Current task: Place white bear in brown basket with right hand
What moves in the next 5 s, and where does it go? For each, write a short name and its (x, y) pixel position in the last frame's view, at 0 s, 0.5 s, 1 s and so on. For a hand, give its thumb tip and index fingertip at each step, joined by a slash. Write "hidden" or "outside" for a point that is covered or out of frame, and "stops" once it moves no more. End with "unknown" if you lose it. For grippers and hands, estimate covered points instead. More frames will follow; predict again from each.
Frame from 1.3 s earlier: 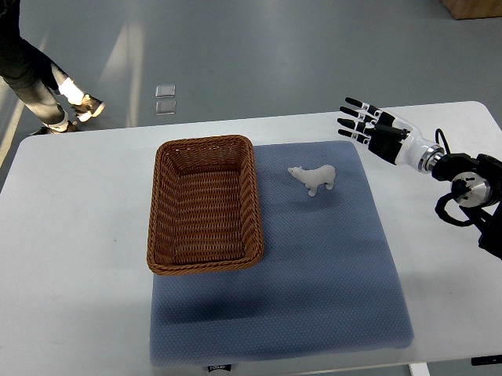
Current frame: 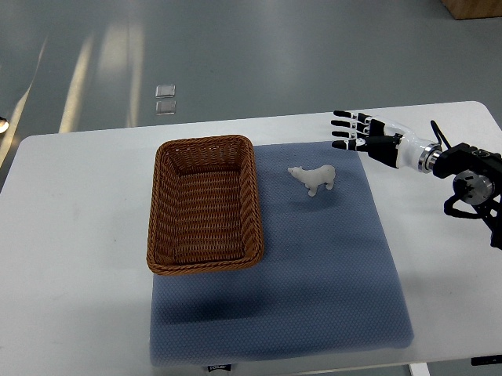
white toy bear: (313, 179) (313, 179) (313, 179) (313, 179) (313, 179) (310, 175) (295, 155) (243, 142) (209, 191) (189, 243) (195, 241)
black and white robot hand: (357, 141)/(334, 113) (341, 161)/(318, 126) (325, 182)/(301, 138) (328, 194)/(302, 150) (321, 193)/(297, 161) (317, 185)/(301, 164) (303, 165)/(289, 144) (252, 152)/(236, 130) (225, 181)/(196, 145) (215, 201)/(178, 149) (251, 143)/(235, 89)

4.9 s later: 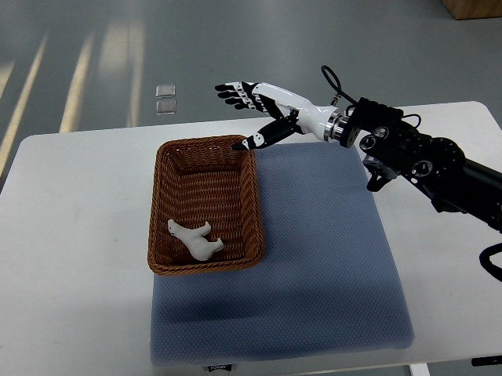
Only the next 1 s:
black and white robot hand: (234, 147)/(216, 88) (322, 128)/(317, 96) (349, 135)/(336, 106)

